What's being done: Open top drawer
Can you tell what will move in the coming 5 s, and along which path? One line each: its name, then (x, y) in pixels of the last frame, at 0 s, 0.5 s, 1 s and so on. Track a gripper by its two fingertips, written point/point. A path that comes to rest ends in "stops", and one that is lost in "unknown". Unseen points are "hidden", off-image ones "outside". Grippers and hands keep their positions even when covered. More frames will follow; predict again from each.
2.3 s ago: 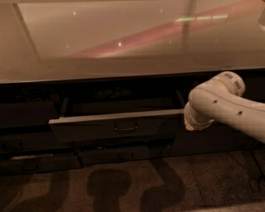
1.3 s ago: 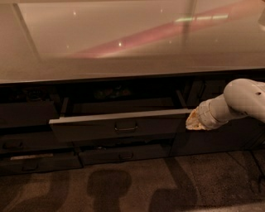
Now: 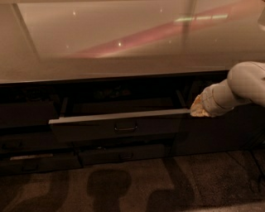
robot gripper with yellow fingers: (192, 116)/(190, 111) (196, 109)/(194, 106) (198, 108)/(196, 104) (188, 109)/(186, 106) (178, 111)/(176, 108) (181, 111)/(179, 108) (183, 112)/(181, 108) (183, 109)/(181, 106) (184, 107)/(183, 104) stops

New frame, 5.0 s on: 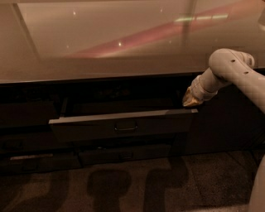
dark gray drawer with metal handle: (123, 115) (123, 115) (123, 115) (123, 115) (124, 121) (124, 123) (124, 124) (124, 126) (125, 131) (126, 140) (127, 146)
green snack bag: (113, 91) (113, 91) (113, 91) (113, 91) (113, 97) (113, 99) (113, 100) (113, 102) (113, 106) (113, 117) (113, 124)
robot gripper with yellow fingers: (184, 106)/(183, 103) (184, 106)/(182, 103) (179, 107)/(177, 104) (178, 109)/(176, 106) (175, 113)/(173, 109) (175, 114)/(173, 111) (177, 118)/(175, 114) (180, 124)/(176, 113) (185, 133)/(175, 100) (191, 148)/(179, 105) (194, 159)/(181, 113)

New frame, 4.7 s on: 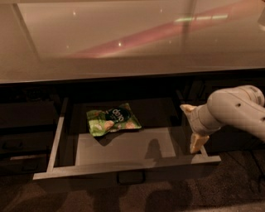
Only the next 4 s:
dark gray drawer with metal handle: (126, 143) (127, 147) (127, 150) (128, 151) (128, 152) (129, 159) (130, 165) stops
green snack bag: (113, 121) (113, 125) (113, 128) (113, 129) (113, 131) (114, 140) (114, 149) stops
robot gripper with yellow fingers: (193, 152)/(181, 106) (195, 162)/(182, 116) (197, 166)/(183, 120) (197, 168)/(183, 121) (198, 171)/(185, 123) (203, 181)/(188, 128) (206, 189)/(191, 132) (203, 178)/(192, 122) (200, 167)/(193, 112)

